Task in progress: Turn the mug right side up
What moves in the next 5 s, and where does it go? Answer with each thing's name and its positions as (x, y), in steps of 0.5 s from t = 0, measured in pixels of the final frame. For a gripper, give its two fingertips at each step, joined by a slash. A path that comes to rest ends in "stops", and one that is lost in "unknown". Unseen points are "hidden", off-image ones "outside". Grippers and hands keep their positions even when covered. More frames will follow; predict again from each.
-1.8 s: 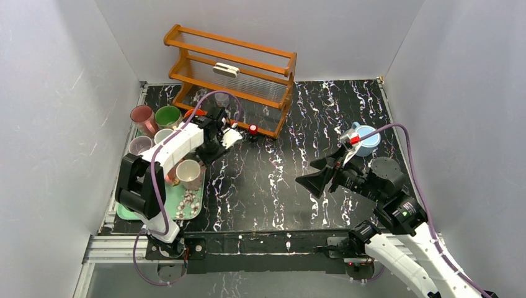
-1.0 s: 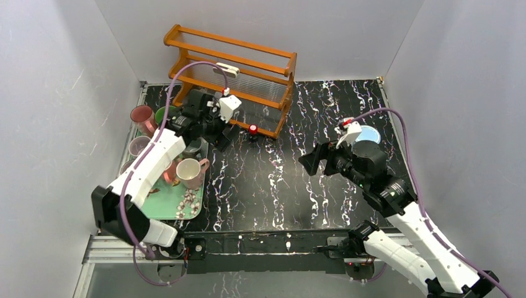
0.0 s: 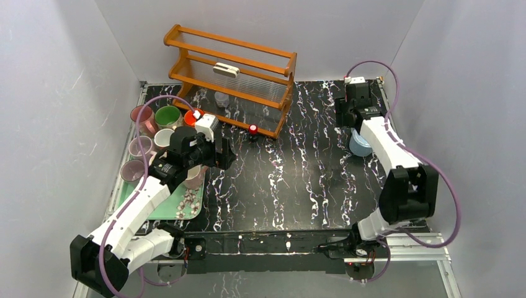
light blue mug: (364, 141) (364, 141) (364, 142) (363, 145) (352, 148) (331, 151) (310, 154) (287, 160) (270, 171) (266, 178) (264, 183)
robot's left gripper: (217, 150)/(237, 156) (218, 150)/(237, 156) (218, 150)/(237, 156) (218, 152)/(238, 157) (218, 151)/(237, 157) (218, 152)/(237, 157) (224, 152)/(240, 158) (243, 153)/(254, 157) (263, 153)/(268, 160) (272, 159)/(273, 162) (272, 164)/(273, 165)
robot's right gripper: (342, 121)/(362, 120) (352, 120)/(361, 119) (352, 126)/(361, 125) (352, 131)/(359, 130) (349, 135)/(354, 134) (322, 131)/(326, 129) (308, 144)/(312, 142) (290, 151)/(292, 148) (276, 158)/(277, 155) (272, 166)/(272, 162) (272, 169)/(272, 164)

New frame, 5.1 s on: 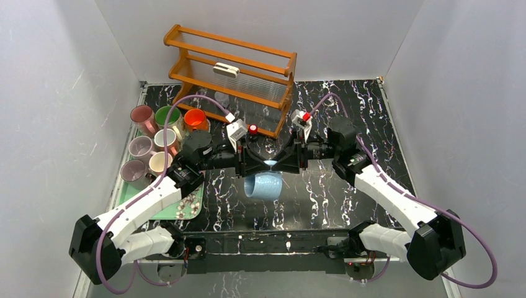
light blue mug: (263, 184) (239, 187) (214, 186) (209, 189) (211, 190) (218, 189) (221, 187) (222, 187) (220, 188) (217, 191) (215, 192)
robot's left gripper: (270, 165)/(270, 167) (252, 172)/(253, 173) (229, 175)/(231, 177) (218, 178)/(219, 180) (218, 183)/(219, 186) (229, 179)/(230, 181) (237, 178)/(239, 183) (237, 179)/(241, 185) (239, 183)/(240, 185) (235, 187)/(236, 189) (230, 188)/(231, 190)
robot's right gripper: (271, 169)/(272, 161) (278, 167)/(284, 149) (283, 158)/(295, 141) (282, 158)/(294, 142) (284, 157)/(297, 141) (296, 149)/(313, 133) (300, 149)/(319, 134) stops

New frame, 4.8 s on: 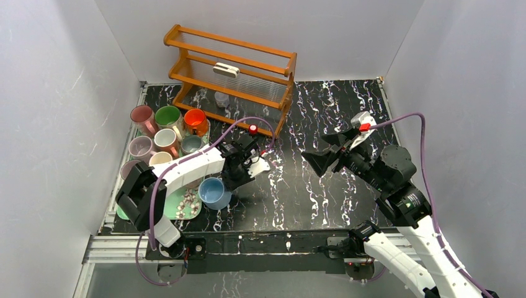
light blue mug: (215, 193) (214, 192) (213, 189) (206, 190) (201, 192) (199, 194) (199, 194) (205, 189) (212, 185) (219, 187) (225, 188)
robot's left gripper: (231, 188)/(232, 191) (227, 187)/(228, 189) (224, 183)/(225, 185) (216, 185)/(217, 188) (210, 188)/(211, 191) (205, 189)/(206, 191) (203, 189)/(204, 192) (202, 185)/(203, 188) (215, 181)/(216, 184) (229, 184)/(229, 186) (240, 185)/(241, 189)
robot's right gripper: (302, 151)/(320, 136) (302, 151)/(320, 136) (304, 152)/(322, 136) (306, 152)/(325, 136) (310, 155)/(329, 139) (313, 156)/(333, 140) (314, 157)/(335, 141) (312, 155)/(332, 138) stops

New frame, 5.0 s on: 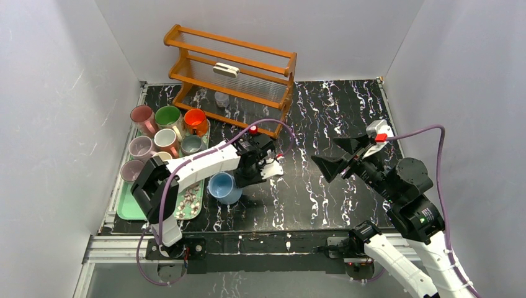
light blue mug: (225, 188) (224, 190) (222, 192) (217, 191) (207, 193) (194, 199) (183, 203) (177, 204) (174, 203) stops
robot's left gripper: (240, 185)/(241, 188) (239, 188)/(241, 194) (238, 192)/(239, 195) (232, 193)/(233, 195) (225, 189)/(226, 192) (210, 197)/(211, 199) (200, 203)/(201, 205) (192, 204)/(192, 207) (190, 205)/(190, 207) (188, 195)/(188, 215) (209, 178)/(211, 202)
robot's right gripper: (311, 154)/(331, 138) (313, 155)/(333, 139) (314, 156)/(334, 140) (314, 157)/(335, 141) (314, 157)/(334, 141) (313, 157)/(333, 141) (311, 158)/(331, 141) (310, 158)/(330, 141) (311, 159)/(331, 140) (311, 161)/(330, 142) (307, 165)/(325, 147)

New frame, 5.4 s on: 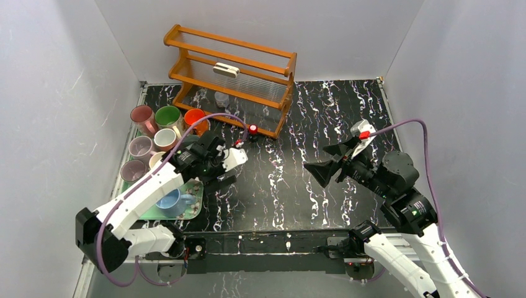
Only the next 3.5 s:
robot's left gripper: (206, 164)/(217, 186) (201, 163)/(207, 169) (192, 159)/(196, 162) (182, 164)/(186, 166) (189, 157)/(197, 162) (204, 124)/(225, 136) (215, 141)/(233, 145) (217, 141)/(234, 142)
robot's right gripper: (304, 163)/(321, 148) (304, 163)/(321, 148) (304, 164)/(321, 148) (303, 164)/(320, 147) (301, 163)/(318, 148) (299, 162)/(319, 152) (307, 155)/(329, 157) (313, 145)/(335, 148)

